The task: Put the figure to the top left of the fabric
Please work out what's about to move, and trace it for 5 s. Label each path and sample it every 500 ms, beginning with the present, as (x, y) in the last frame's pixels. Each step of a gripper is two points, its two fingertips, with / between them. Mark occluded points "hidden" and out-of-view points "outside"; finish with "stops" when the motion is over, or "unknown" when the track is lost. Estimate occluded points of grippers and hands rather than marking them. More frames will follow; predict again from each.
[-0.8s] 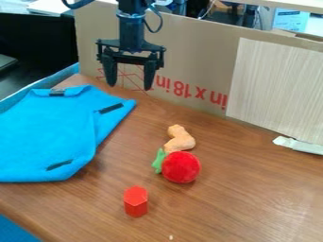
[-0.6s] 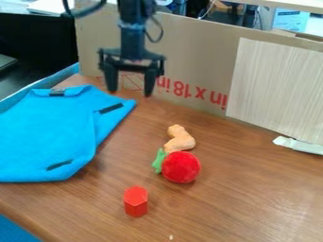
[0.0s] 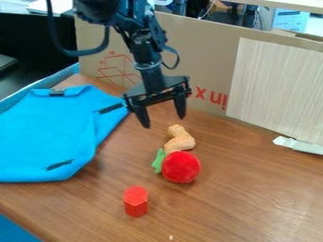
tan toy chicken wing: (180, 141) (180, 141) (180, 141) (180, 141) (184, 143) (181, 138) (166, 115) (118, 105) (87, 103) (56, 100) (49, 101)
black robot gripper: (147, 128)/(182, 119) (157, 128)/(188, 117) (165, 131)/(193, 118) (171, 137)/(199, 124) (174, 143)/(195, 133) (171, 138)/(187, 128) (155, 113)/(172, 102) (108, 103)/(123, 92) (77, 101)/(92, 91) (46, 99)/(61, 90) (38, 100)/(54, 92)

